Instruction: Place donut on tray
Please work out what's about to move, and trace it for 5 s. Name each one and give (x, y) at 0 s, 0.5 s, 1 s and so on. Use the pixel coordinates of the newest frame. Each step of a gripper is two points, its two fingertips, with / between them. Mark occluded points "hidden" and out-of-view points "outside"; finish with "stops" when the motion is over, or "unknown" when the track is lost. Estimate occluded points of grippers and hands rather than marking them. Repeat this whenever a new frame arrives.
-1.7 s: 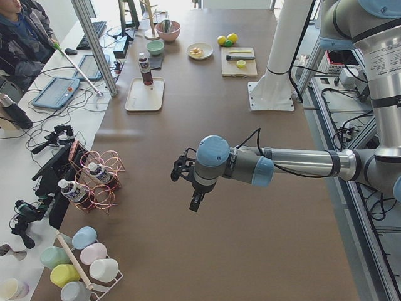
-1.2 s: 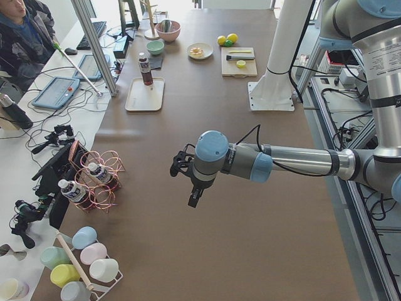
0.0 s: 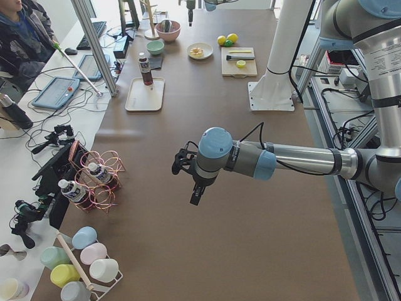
glazed donut: (196, 51) (196, 51) (196, 51) (195, 52) (193, 54) hidden hidden hidden hidden hidden (188, 73)
round cream plate: (200, 51) (200, 51) (200, 51) (199, 52) (197, 52) hidden hidden hidden hidden hidden (192, 72)
robot's left gripper: (194, 201)/(202, 180) (193, 198)/(201, 177) (193, 197)/(201, 177) (194, 197)/(202, 177) (192, 193)/(198, 173) (181, 155)/(184, 137) (185, 116)/(184, 101) (194, 96)/(193, 82) (195, 89)/(194, 76) (196, 86)/(195, 76) (197, 85)/(197, 78)
robot's right gripper: (189, 32)/(189, 28) (192, 45)/(192, 41) (196, 48)/(196, 46) (197, 49)/(197, 48) (195, 49)/(195, 49) (192, 50)/(192, 50) (193, 58)/(193, 58) (194, 63)/(194, 63) stops

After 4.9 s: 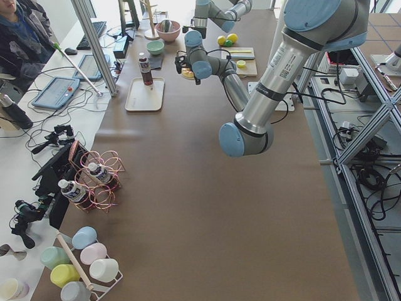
glazed donut: (188, 73) (188, 73) (189, 74) (174, 81) (161, 88) (149, 94) (142, 97) stops
round cream plate: (192, 71) (192, 72) (192, 72) (178, 80) (165, 87) (153, 92) (146, 95) stops
robot's left gripper: (197, 86)/(196, 78) (198, 82)/(198, 81) (198, 83)/(198, 82) (187, 87)/(187, 87) (164, 101)/(164, 101) (152, 106)/(151, 105) (149, 104)/(149, 104) (149, 105)/(149, 105) (150, 106)/(149, 103) (155, 113)/(154, 102) (161, 129)/(164, 115)
robot's right gripper: (197, 64)/(197, 64) (198, 65)/(198, 65) (199, 65)/(199, 65) (194, 58)/(196, 56) (192, 44)/(194, 42) (195, 37)/(196, 34) (197, 35)/(198, 31) (198, 35)/(198, 31) (198, 35)/(198, 31) (197, 34)/(197, 30) (194, 28)/(193, 24)

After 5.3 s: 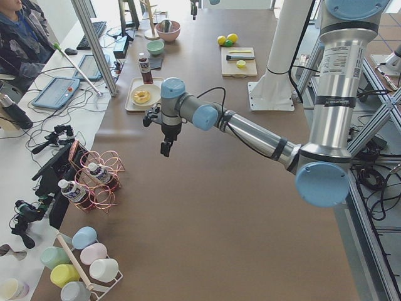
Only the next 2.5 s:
robot's left gripper: (166, 154)/(173, 139) (178, 195)/(189, 178) (190, 210)/(200, 190) stops
robot's right gripper: (193, 24)/(191, 19) (195, 15)/(192, 10) (195, 11)/(192, 5) stops

